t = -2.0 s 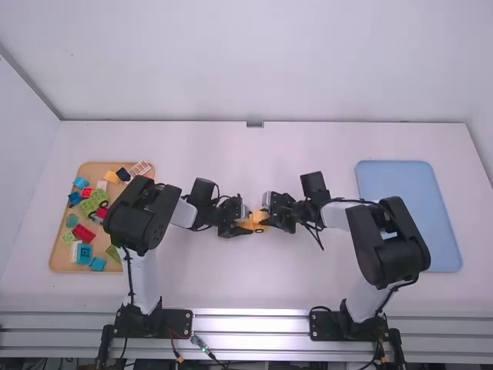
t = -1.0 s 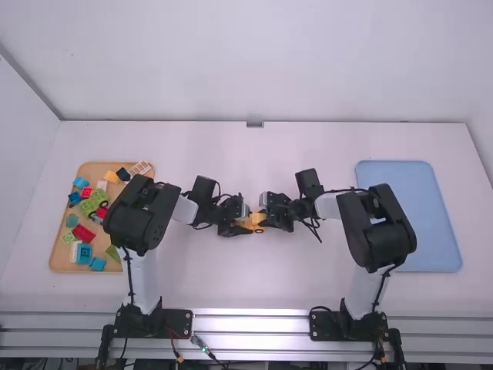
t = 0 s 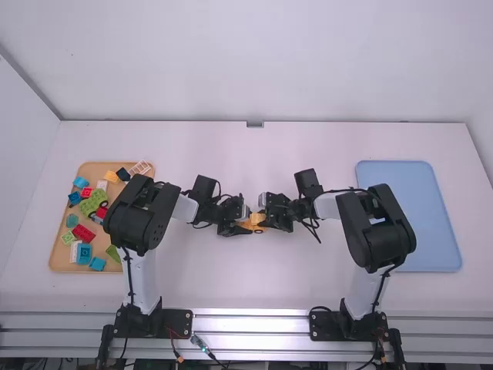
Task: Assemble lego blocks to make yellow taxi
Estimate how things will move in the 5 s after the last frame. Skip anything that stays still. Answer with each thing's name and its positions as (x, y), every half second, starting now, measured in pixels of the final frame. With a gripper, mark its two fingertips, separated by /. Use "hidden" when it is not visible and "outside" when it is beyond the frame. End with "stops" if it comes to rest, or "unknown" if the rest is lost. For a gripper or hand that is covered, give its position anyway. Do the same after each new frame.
robot's left gripper: (252, 216)/(251, 232) (252, 216)/(251, 232) (252, 216)/(251, 232) (252, 216)/(251, 232) (252, 216)/(251, 232) (252, 215)/(251, 231) (252, 213)/(252, 229) (248, 208)/(249, 235) (215, 189)/(223, 215) (153, 167)/(178, 175) (124, 161)/(155, 160)
robot's right gripper: (259, 223)/(259, 215) (259, 226)/(259, 209) (258, 225)/(258, 205) (258, 212)/(258, 212) (258, 218)/(258, 218) (257, 218)/(257, 218) (265, 205)/(267, 180) (268, 204)/(273, 174) (262, 208)/(266, 178) (264, 197)/(270, 166) (255, 179)/(265, 150)

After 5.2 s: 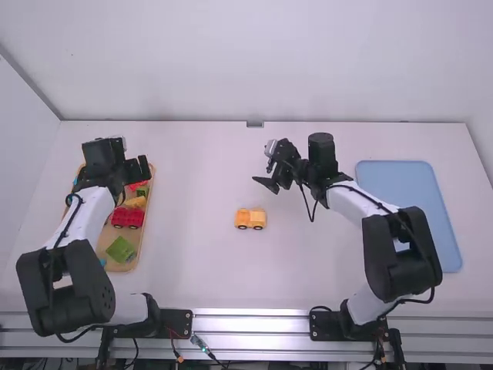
white lego fence: hidden (139, 170) (139, 170) (137, 172) (135, 173) (133, 175) (132, 177) (132, 178) (130, 176) (126, 173) (130, 177)
robot's left gripper: (114, 170)/(146, 164) (91, 161)/(122, 149) (94, 178)/(115, 156) (103, 180)/(120, 160) (109, 185)/(122, 168) (111, 185)/(118, 175) (109, 181)/(116, 172) (110, 184)/(116, 176) (111, 182)/(116, 176) (106, 177)/(112, 171) (110, 182)/(116, 176)
robot's right gripper: (254, 177)/(265, 148) (254, 176)/(267, 148) (254, 177)/(268, 150) (254, 177)/(268, 151) (254, 179)/(268, 152) (254, 179)/(268, 152) (255, 180)/(268, 154) stops

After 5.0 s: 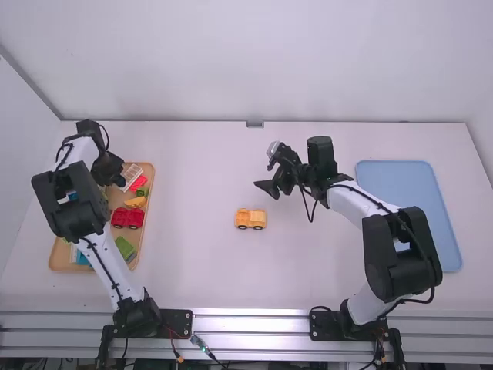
yellow curved lego brick: hidden hidden (112, 176) (112, 176) (117, 178) (119, 180) (118, 182) (117, 183) (116, 183) stops
white lego fence: (130, 177) (135, 179) (136, 179) (136, 179) (139, 181) (141, 181) (140, 180) (139, 180) (139, 180) (143, 182) (145, 183)
dark blue lego brick: (119, 180) (122, 181) (122, 180) (122, 180) (125, 182) (127, 182) (126, 182) (126, 182) (126, 182) (129, 184) (132, 185)
robot's left gripper: (110, 182)/(116, 176) (109, 193)/(127, 171) (104, 189)/(122, 166) (108, 181)/(118, 169) (119, 182)/(125, 176) (117, 184)/(127, 173) (115, 185)/(127, 173) (114, 185)/(125, 175) (105, 186)/(120, 177) (107, 189)/(121, 182) (112, 192)/(121, 187)

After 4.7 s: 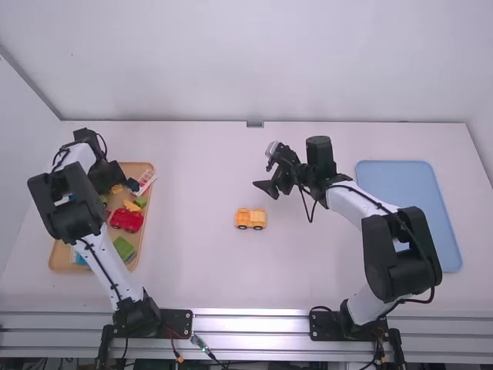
yellow curved lego brick: (116, 187) (117, 187) (118, 187) (150, 177) (183, 166) (210, 166) (233, 172) (237, 172) (238, 172) (246, 169) (236, 185)
robot's left gripper: (109, 191)/(122, 184) (114, 191)/(122, 187) (116, 191)/(123, 188) (111, 178)/(117, 174) (160, 147)/(167, 148) (229, 173)/(230, 181) (241, 173)/(241, 181) (241, 173)/(242, 181) (241, 174)/(242, 182) (238, 162)/(244, 190) (182, 164)/(210, 169)
robot's right gripper: (254, 183)/(267, 157) (254, 182)/(267, 156) (254, 182)/(267, 156) (249, 177)/(261, 149) (242, 162)/(259, 137) (249, 181)/(249, 153) (245, 188)/(241, 162) (237, 179)/(237, 162) (233, 175)/(233, 169) (238, 167)/(239, 160) (229, 182)/(233, 176)

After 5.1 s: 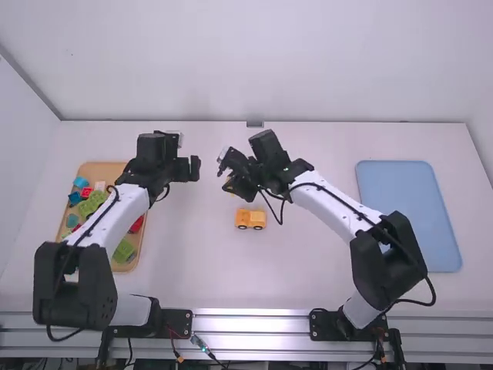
yellow curved lego brick: (233, 189) hidden hidden hidden hidden hidden hidden (223, 219) stops
robot's left gripper: (171, 161)/(200, 163) (120, 174)/(156, 166) (100, 192)/(137, 179) (103, 190)/(140, 179) (103, 190)/(140, 179) (103, 190)/(140, 179) (116, 181)/(153, 177) (176, 165)/(201, 185) (219, 195)/(218, 220) (225, 208)/(223, 225) (225, 217)/(225, 222)
robot's right gripper: (225, 186)/(228, 179) (212, 209)/(213, 202) (214, 217)/(216, 209) (212, 218)/(214, 211) (214, 219)/(216, 212) (213, 225)/(217, 207) (213, 213)/(220, 186) (238, 180)/(252, 152) (261, 201)/(274, 174) (268, 204)/(279, 177) (267, 208)/(278, 181)

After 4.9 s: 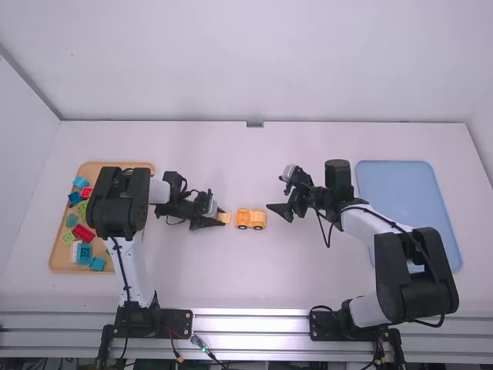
yellow curved lego brick: (223, 218) (223, 207) (234, 209) (239, 213) (241, 214) (243, 213) stops
robot's left gripper: (226, 214)/(225, 223) (225, 204)/(224, 211) (239, 205)/(238, 213) (242, 209)/(242, 216) (242, 210)/(242, 218) (243, 210)/(243, 217) stops
robot's right gripper: (267, 205)/(278, 178) (259, 222)/(266, 192) (252, 226)/(257, 198) (251, 227)/(255, 203) (252, 225)/(254, 207) stops

